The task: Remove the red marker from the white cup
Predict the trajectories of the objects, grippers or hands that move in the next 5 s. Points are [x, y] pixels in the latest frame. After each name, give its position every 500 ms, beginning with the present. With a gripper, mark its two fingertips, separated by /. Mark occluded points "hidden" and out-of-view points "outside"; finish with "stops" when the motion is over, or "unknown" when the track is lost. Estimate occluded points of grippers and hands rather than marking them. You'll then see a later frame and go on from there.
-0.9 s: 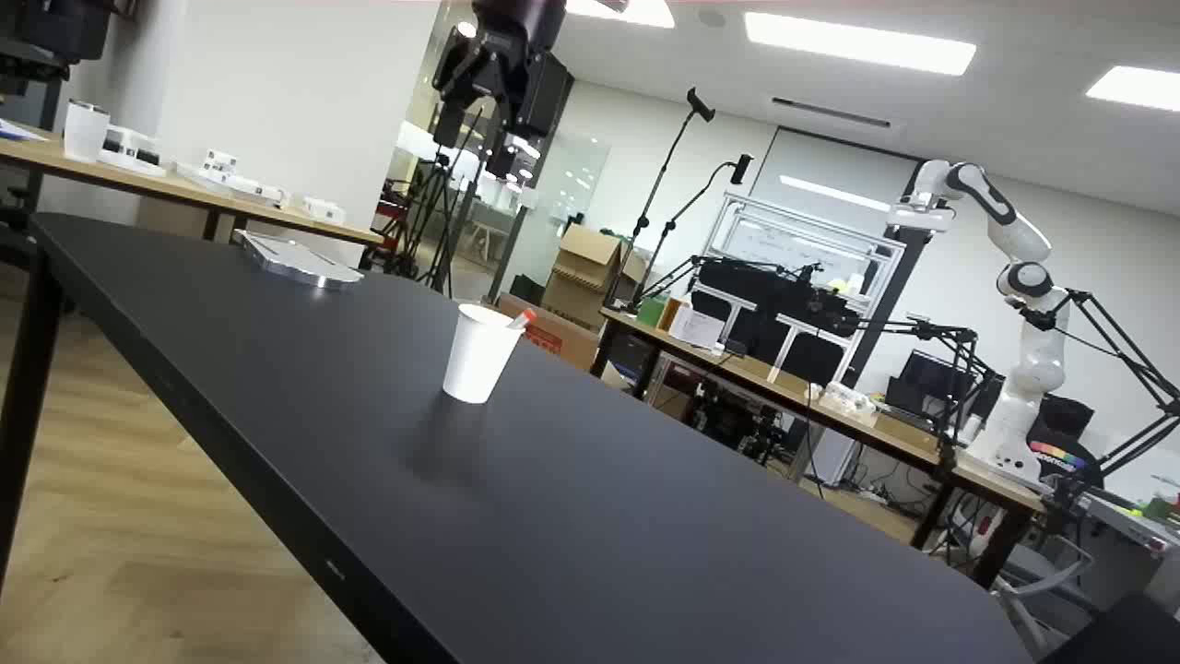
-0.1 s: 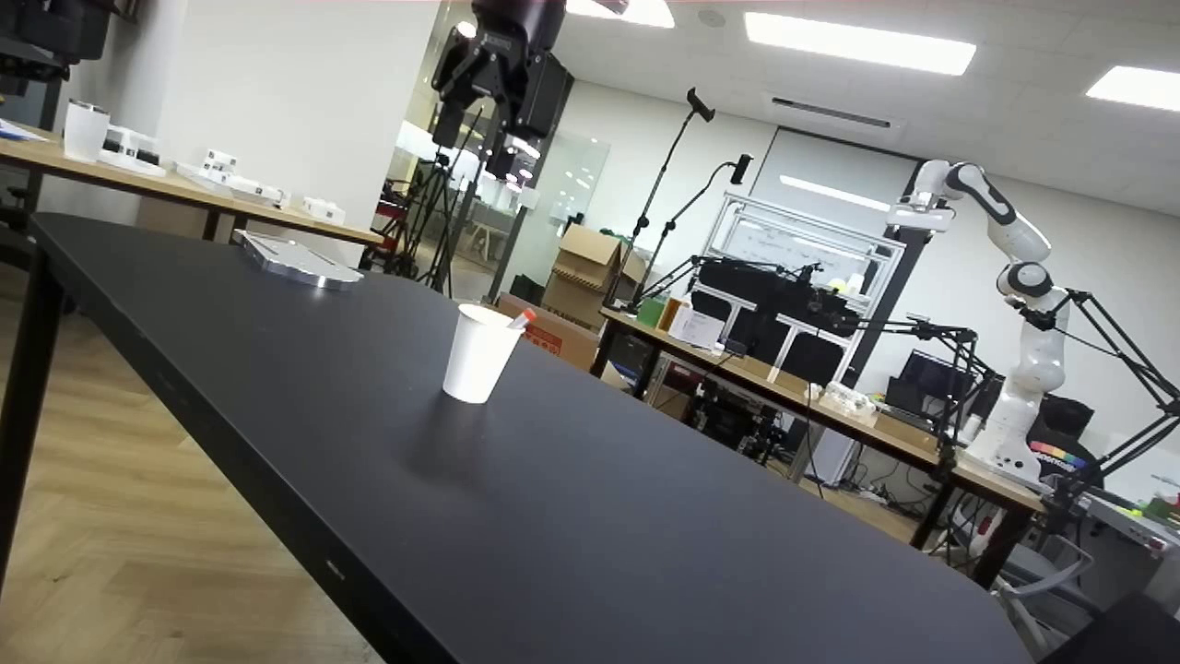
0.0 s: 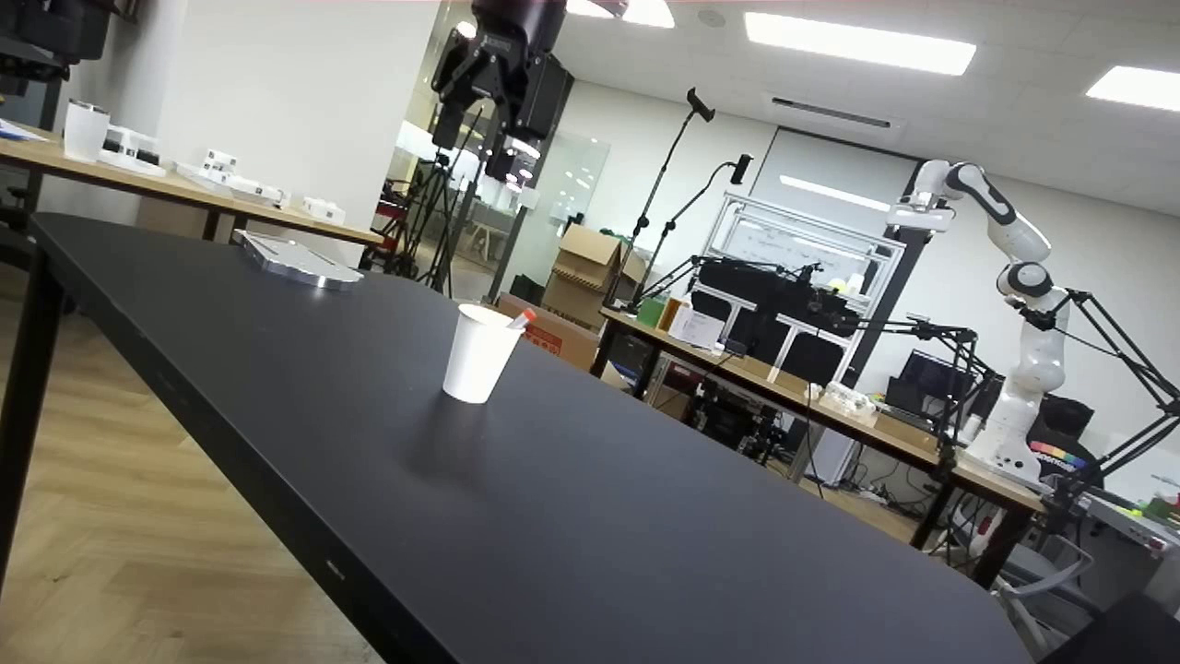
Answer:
red marker: [490, 350] [490, 350] [490, 350] [490, 350] [490, 350] [490, 350] [490, 350] [491, 350] [496, 342] [513, 321] [552, 292]
gripper: [494, 176]/[445, 148] [512, 217]/[466, 188] [546, 244]/[501, 216] [553, 274]/[513, 245] [548, 297]/[513, 266] [543, 315]/[511, 284] [540, 326]/[510, 297] [529, 323]/[516, 309] [530, 320]/[524, 313] [545, 294]/[538, 288] [570, 247]/[563, 241]

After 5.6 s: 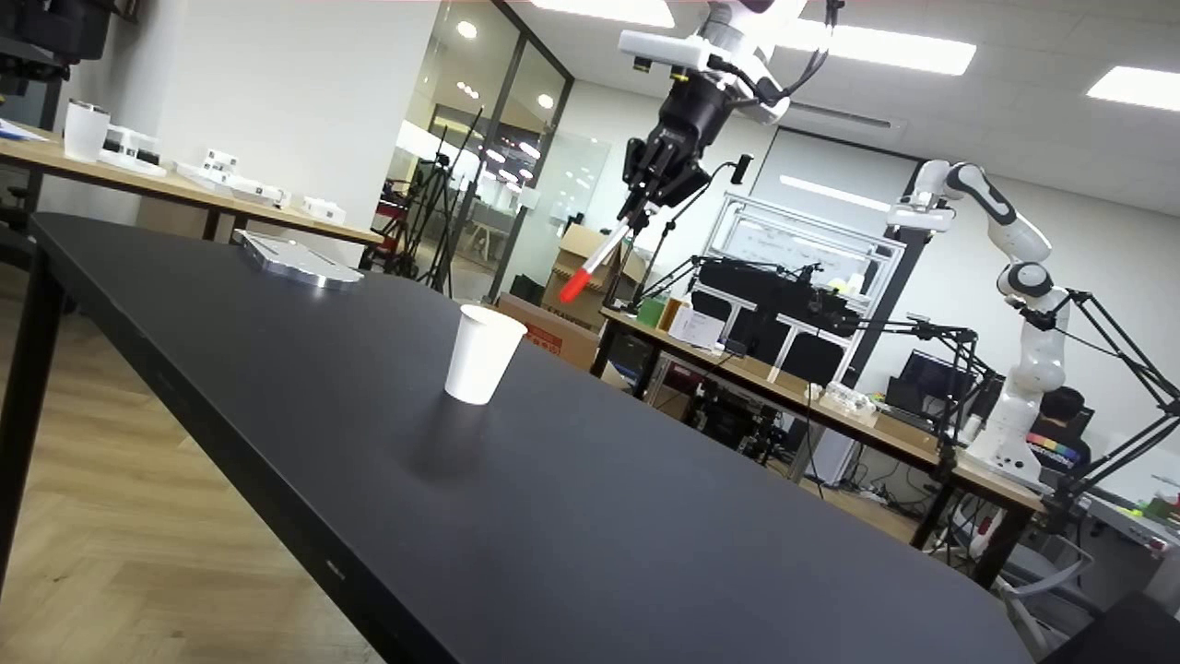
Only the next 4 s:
red marker: [599, 258] [624, 312] [610, 369] [601, 432] [607, 464] [619, 469] [624, 469] [618, 472] [612, 476]
gripper: [634, 229]/[625, 224] [667, 292]/[658, 286] [657, 358]/[649, 350] [648, 429]/[642, 419] [656, 469]/[650, 458] [670, 474]/[663, 464] [676, 479]/[669, 470] [669, 493]/[661, 484] [677, 474]/[658, 452]

